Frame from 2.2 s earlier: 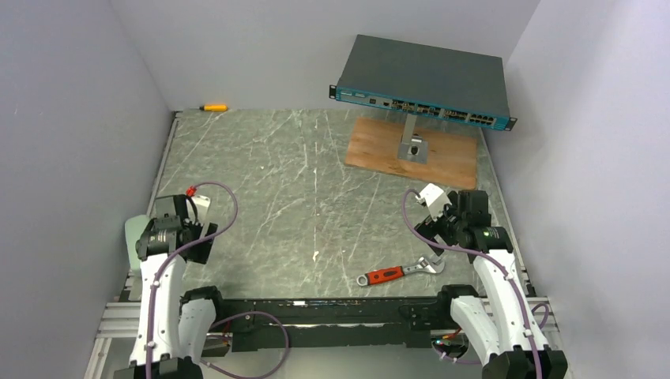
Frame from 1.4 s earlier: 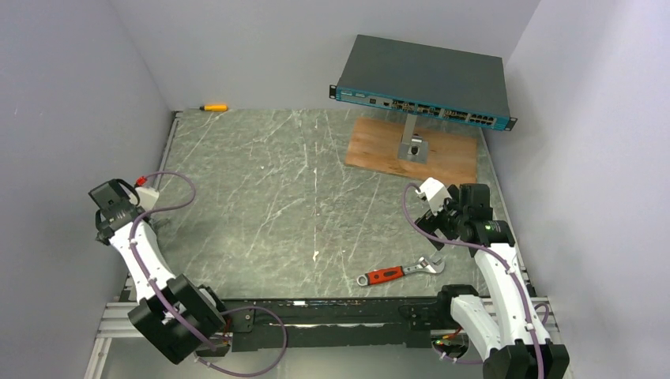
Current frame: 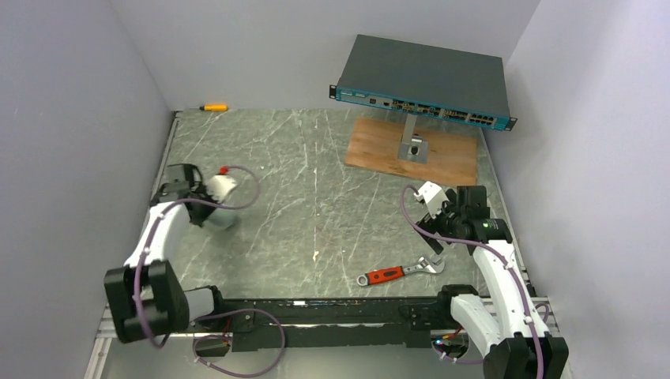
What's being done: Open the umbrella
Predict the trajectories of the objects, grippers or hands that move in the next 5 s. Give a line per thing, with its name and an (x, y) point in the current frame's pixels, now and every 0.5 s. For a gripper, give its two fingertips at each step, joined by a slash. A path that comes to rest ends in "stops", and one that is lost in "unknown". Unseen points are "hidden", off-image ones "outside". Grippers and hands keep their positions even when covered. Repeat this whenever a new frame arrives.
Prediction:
pale green umbrella case: (215, 216) (237, 206) (266, 205) (303, 217) (316, 222) (316, 225) (319, 229) (336, 243) stops
robot's left gripper: (200, 216)/(200, 216) (203, 201)/(223, 215) (226, 196)/(240, 212) (298, 215)/(305, 234) (265, 201)/(277, 232) (237, 207)/(260, 230) (242, 212)/(256, 240) (287, 244)/(283, 258) (306, 239)/(303, 246) (315, 235)/(311, 242) (307, 242)/(307, 242)
robot's right gripper: (429, 240)/(451, 218) (425, 237)/(447, 215) (423, 238)/(444, 216) (422, 236)/(442, 214) (388, 238)/(396, 209) (326, 222)/(323, 193) (330, 236)/(325, 217) (352, 249)/(343, 229) stops

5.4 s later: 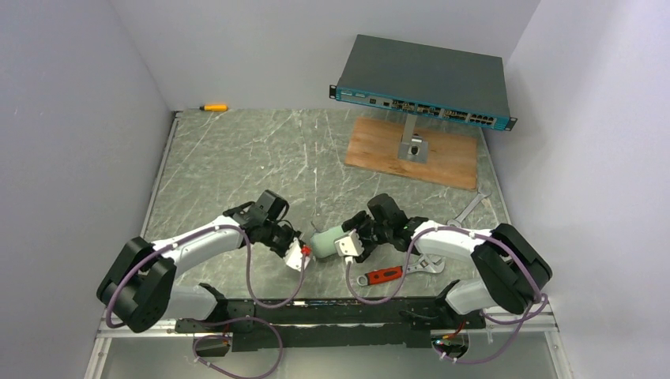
pale green umbrella case: (338, 239) (341, 237) (343, 237) (344, 237) (343, 233) (341, 226) (343, 223) (348, 223) (350, 227) stops
robot's left gripper: (305, 248)/(305, 248) (306, 231)/(299, 248) (323, 226)/(316, 241) (318, 236)/(318, 236) (313, 235)/(313, 235) (313, 235)/(313, 235) (323, 227)/(323, 227) (321, 226)/(321, 226) (319, 228)/(319, 228) (322, 232)/(322, 232) (336, 247)/(336, 247)
robot's right gripper: (352, 242)/(345, 224) (358, 241)/(351, 223) (358, 241)/(350, 223) (358, 240)/(351, 222) (358, 239)/(352, 220) (354, 237)/(354, 217) (356, 235)/(362, 217) (355, 237)/(364, 220) (351, 222)/(365, 208) (347, 223)/(352, 221) (348, 224)/(348, 224)

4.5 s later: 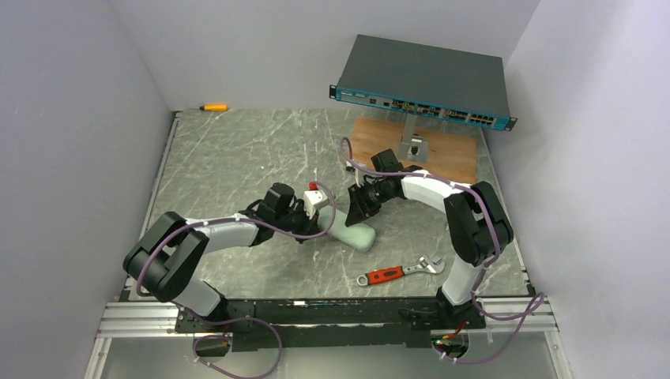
pale green umbrella case: (348, 228) (347, 231) (341, 232) (335, 233) (328, 234) (336, 228) (338, 222) (334, 215) (331, 209) (329, 212) (325, 217)
robot's left gripper: (323, 234)/(323, 234) (337, 248)/(337, 248) (313, 228)/(313, 228) (316, 224)/(316, 224) (314, 224)/(314, 224) (307, 225)/(307, 225) (306, 229)/(306, 229) (316, 228)/(316, 228) (323, 233)/(325, 234) (294, 210)/(307, 218) (292, 199)/(304, 205)
robot's right gripper: (347, 223)/(350, 222) (348, 224)/(349, 224) (357, 224)/(370, 212) (352, 233)/(351, 206) (349, 236)/(345, 218) (358, 228)/(356, 218) (358, 225)/(359, 217) (347, 224)/(353, 218) (343, 218)/(350, 214) (340, 225)/(353, 216) (336, 223)/(338, 219)

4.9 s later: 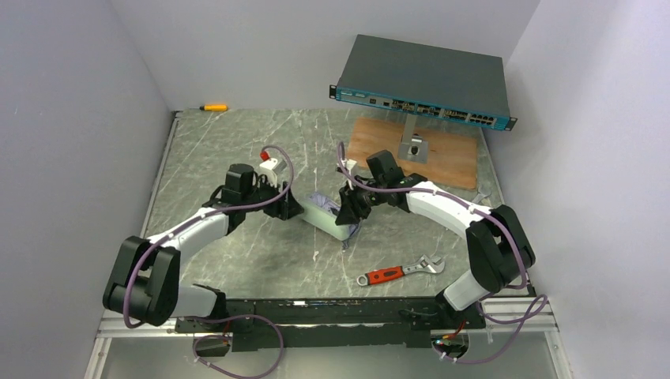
pale green umbrella case: (326, 217) (325, 217) (326, 218) (325, 222) (324, 226) (323, 225) (320, 222) (319, 220) (319, 220) (297, 189) (293, 163)
lavender folding umbrella: (334, 214) (333, 212) (335, 213) (332, 215) (330, 217) (331, 215) (322, 201) (362, 190) (367, 232) (331, 213) (324, 214)
robot's left gripper: (291, 204)/(304, 210) (298, 194)/(311, 201) (302, 182)/(314, 188) (302, 212)/(309, 216) (298, 221)/(304, 225) (290, 218)/(297, 221) (269, 190)/(288, 200) (258, 183)/(279, 197) (255, 183)/(276, 197) (230, 177)/(254, 182) (223, 178)/(248, 185)
robot's right gripper: (336, 222)/(339, 217) (330, 238)/(331, 234) (332, 221)/(334, 217) (344, 204)/(349, 199) (330, 222)/(340, 207) (332, 221)/(337, 211) (324, 203)/(325, 202) (367, 188)/(368, 187) (386, 255)/(386, 254) (332, 211)/(332, 210) (324, 209)/(324, 208)

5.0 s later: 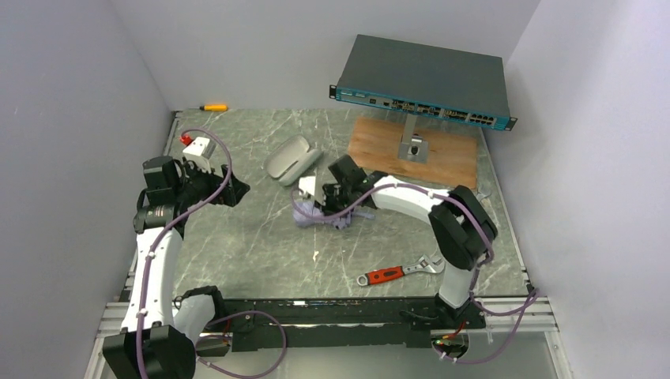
lavender folding umbrella: (323, 215) (316, 231) (316, 231) (317, 232) (324, 232) (329, 229) (333, 225) (324, 209) (319, 193) (320, 196) (319, 199)
robot's left gripper: (224, 179)/(249, 186) (244, 201)/(262, 212) (277, 214)/(283, 243) (294, 212)/(296, 240) (303, 219)/(300, 248) (312, 217)/(308, 236) (311, 225)/(311, 225) (305, 211)/(305, 212) (305, 195)/(305, 196) (304, 184)/(308, 208) (317, 199)/(317, 212)
robot's right gripper: (325, 215)/(325, 214) (323, 245)/(323, 217) (344, 229)/(349, 206) (345, 205)/(352, 186) (342, 206)/(349, 190) (346, 207)/(354, 196) (340, 208)/(347, 201) (342, 218)/(346, 212) (336, 210)/(336, 204) (341, 211)/(341, 208) (338, 214)/(337, 210)

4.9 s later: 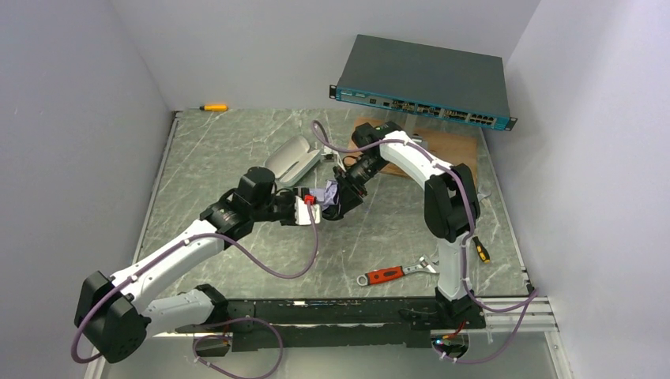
lavender folding umbrella: (319, 199) (319, 201) (319, 203) (319, 201) (326, 181) (328, 197) (327, 194) (323, 191) (311, 191) (318, 192) (318, 194)
robot's left gripper: (316, 199)/(316, 212) (319, 199)/(319, 204) (316, 202)/(316, 202) (300, 178)/(300, 178) (291, 201)/(291, 201) (260, 149)/(273, 157) (304, 175)/(308, 212) (318, 192)/(318, 203) (290, 195)/(291, 195) (306, 194)/(306, 194) (308, 194)/(308, 195)
robot's right gripper: (338, 214)/(337, 210) (336, 217)/(334, 212) (338, 216)/(336, 210) (339, 217)/(336, 210) (349, 193)/(349, 186) (347, 213)/(346, 206) (342, 210)/(341, 204) (341, 209)/(340, 202) (351, 172)/(357, 159) (341, 167)/(343, 158) (333, 180)/(333, 171)

